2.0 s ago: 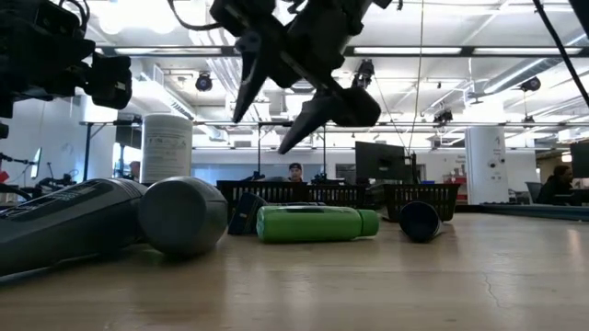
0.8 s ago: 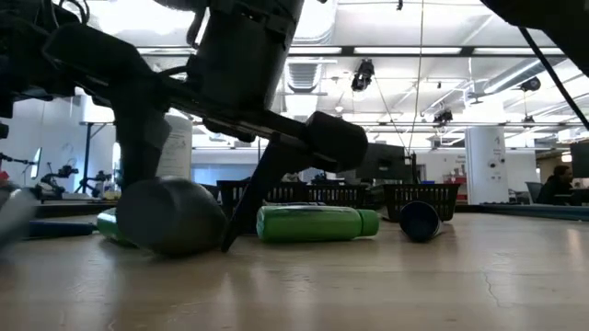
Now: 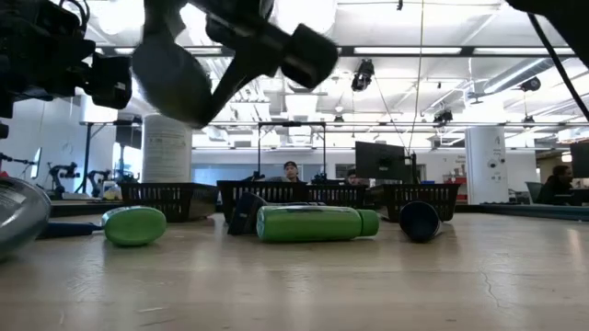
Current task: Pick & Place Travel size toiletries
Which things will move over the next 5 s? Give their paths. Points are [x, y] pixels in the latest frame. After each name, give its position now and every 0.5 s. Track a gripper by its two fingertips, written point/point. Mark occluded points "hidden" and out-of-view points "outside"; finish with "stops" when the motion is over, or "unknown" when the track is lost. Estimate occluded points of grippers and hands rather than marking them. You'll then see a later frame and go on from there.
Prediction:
rounded gray bottle: [173, 81] [203, 114] [233, 147] [248, 173] [246, 179] stops
robot's left gripper: [121, 70]/[85, 55] [121, 70]/[85, 55] [121, 70]/[85, 56] [121, 70]/[85, 56] [121, 70]/[85, 56] [121, 70]/[85, 56] [121, 70]/[85, 56] [121, 70]/[85, 55] [124, 72]/[92, 50] [130, 84]/[121, 48] [114, 112]/[116, 79]
robot's right gripper: [157, 96]/[200, 119] [208, 131]/[237, 143] [234, 153]/[260, 160] [230, 169]/[263, 178] [195, 130]/[244, 151] [105, 64]/[191, 122] [380, 83]/[450, 84] [450, 111]/[499, 116] [473, 169]/[522, 182] [435, 165]/[481, 183] [405, 159]/[443, 177]

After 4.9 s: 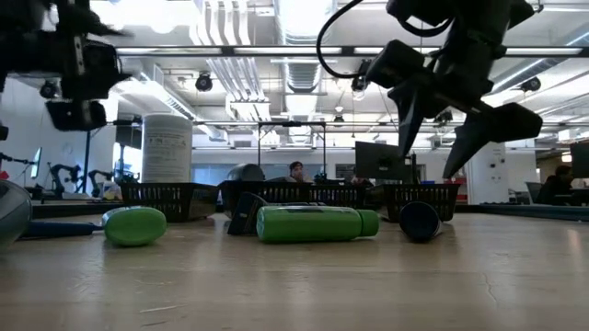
gray labeled bottle: [0, 214] [0, 214] [0, 214] [1, 214] [3, 214] [0, 211] [92, 114] [243, 121] [265, 152] [266, 161] [267, 168]
robot's left gripper: [130, 82]/[128, 46] [74, 46]/[18, 6] [43, 77]/outside [25, 128]/outside [31, 207]/outside [14, 236]/outside [128, 124]/[56, 124] [251, 122]/[228, 130] [272, 150]/[251, 160] [271, 150]/[244, 163] [249, 117]/[225, 128]
robot's right gripper: [404, 159]/[443, 177] [419, 156]/[458, 176] [434, 150]/[481, 176] [438, 146]/[489, 178] [441, 147]/[486, 177] [441, 146]/[487, 178] [442, 147]/[483, 176] [425, 138]/[471, 172] [414, 134]/[463, 169] [416, 136]/[461, 168] [416, 130]/[465, 168]

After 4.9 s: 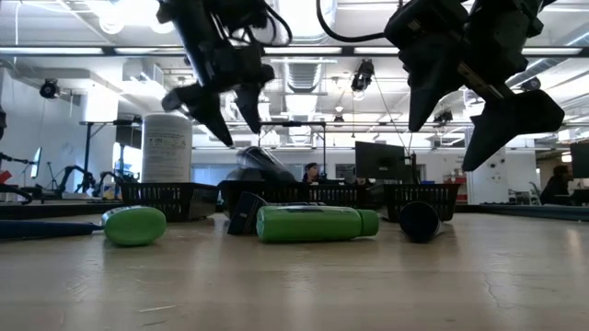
tube with dark blue cap: [421, 222] [421, 222] [421, 222] [421, 222] [412, 222] [404, 222] stops
robot's left gripper: [258, 128]/[233, 141] [200, 79]/[182, 70] [96, 119]/[71, 102] [51, 156]/[33, 144] [56, 152]/[37, 139] [60, 151]/[43, 136] [87, 147]/[60, 129] [39, 201]/[37, 192] [44, 228]/[48, 226] [49, 215]/[52, 216] [39, 239]/[48, 245]
robot's right gripper: [415, 133]/[465, 170] [412, 126]/[456, 162] [415, 130]/[468, 166] [435, 158]/[508, 185] [411, 191]/[490, 209] [371, 217]/[437, 232] [373, 179]/[434, 196] [447, 159]/[486, 165] [443, 144]/[467, 150] [440, 149]/[465, 156] [438, 152]/[463, 159]

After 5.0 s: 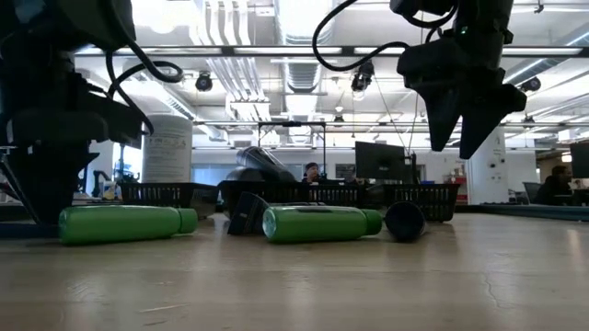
blue disposable razor: [53, 228] [53, 228] [158, 101] [199, 30] [250, 29] [281, 15] [283, 6] [285, 10] [304, 42] [372, 119] hidden
robot's left gripper: [39, 239]/[48, 245] [57, 234]/[57, 235] [155, 107]/[156, 105] [196, 24]/[196, 22] [246, 23]/[246, 20] [281, 7]/[281, 4] outside [285, 0]/outside [285, 14]/outside [219, 91]/[224, 72] [171, 109]/[174, 96]
robot's right gripper: [438, 152]/[463, 159] [432, 144]/[453, 152] [353, 88]/[371, 113] [279, 8]/[291, 50] [289, 4]/[302, 48] outside/[294, 24] outside/[292, 26] [283, 7]/[288, 21] [292, 33]/[293, 34] [383, 119]/[384, 120] [405, 175]/[409, 176]

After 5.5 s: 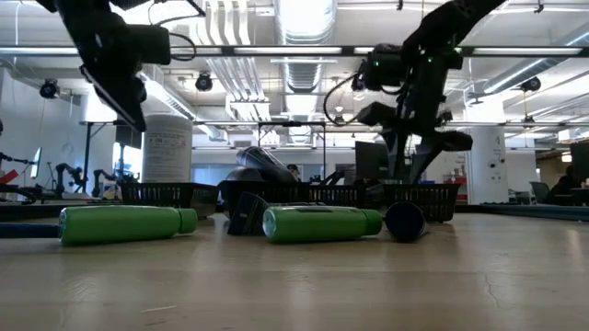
robot's left gripper: [145, 125]/[141, 116] [90, 166]/[87, 156] outside outside outside outside outside [28, 115]/[27, 109] outside outside outside
robot's right gripper: [394, 178]/[410, 183] [376, 136]/[404, 146] [385, 121]/[420, 136] [388, 118]/[421, 133] [386, 118]/[421, 133] [387, 119]/[419, 133] [389, 120]/[417, 132] [367, 87]/[390, 109] outside/[299, 6] outside outside

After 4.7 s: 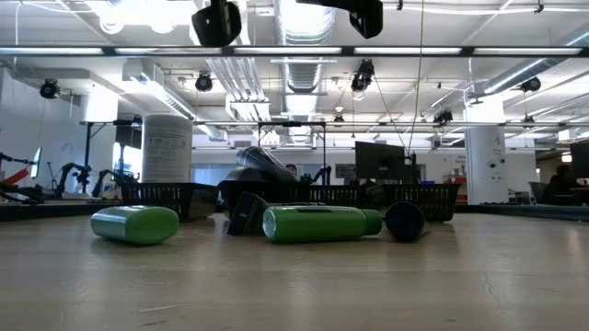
green shampoo bottle: [135, 225] [135, 225] [135, 225] [135, 225] [135, 225] [135, 225] [135, 225] [135, 225] [156, 169] [262, 51] [300, 66]
blue disposable razor: hidden hidden [279, 0] [326, 66] [408, 156] [407, 187] hidden hidden hidden hidden hidden
robot's left gripper: outside outside outside [281, 3]/outside [203, 77]/[212, 36] [166, 86]/[155, 53] [148, 155]/[75, 144] [159, 237]/[94, 247] [163, 183]/[138, 177] [260, 62]/[261, 43] [304, 81]/[313, 67]
robot's right gripper: outside outside outside [322, 46]/[322, 46] [397, 139]/[398, 139] [401, 178]/[412, 181] [390, 131]/[417, 143] [398, 103]/[432, 123] [397, 81]/[422, 107] [341, 13]/[363, 59] [319, 26]/[347, 72]

